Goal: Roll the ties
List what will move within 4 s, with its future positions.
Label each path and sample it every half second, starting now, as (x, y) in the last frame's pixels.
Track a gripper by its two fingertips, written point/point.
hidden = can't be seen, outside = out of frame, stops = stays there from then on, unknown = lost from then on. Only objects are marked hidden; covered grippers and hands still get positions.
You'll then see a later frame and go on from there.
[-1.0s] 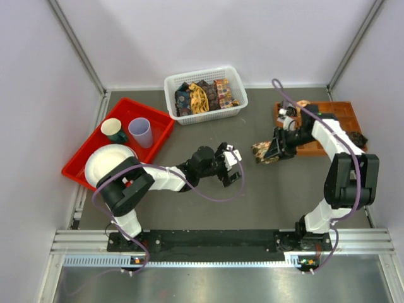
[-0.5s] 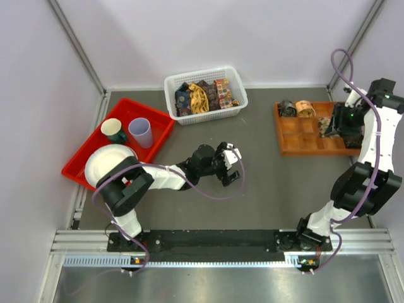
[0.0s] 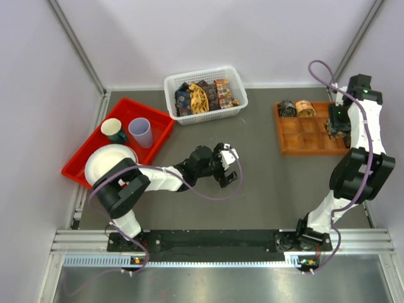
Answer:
rolled brown floral tie: (335, 129) (324, 141) (313, 141) (312, 141) (312, 141) (312, 141) (312, 141) hidden hidden
robot's left gripper: (229, 158)/(238, 177) (226, 160)/(235, 178) (224, 160)/(234, 178) (223, 159)/(233, 177) (222, 161)/(232, 179) (223, 161)/(233, 178) (222, 160)/(232, 178) (204, 125)/(220, 136) (164, 149)/(181, 154)
robot's right gripper: (335, 134)/(345, 134) (321, 145)/(330, 143) (308, 148)/(316, 147) (309, 146)/(317, 146) (309, 147)/(316, 147) (309, 145)/(321, 145) (313, 132)/(332, 132) (297, 114)/(312, 116) (274, 161)/(292, 156)

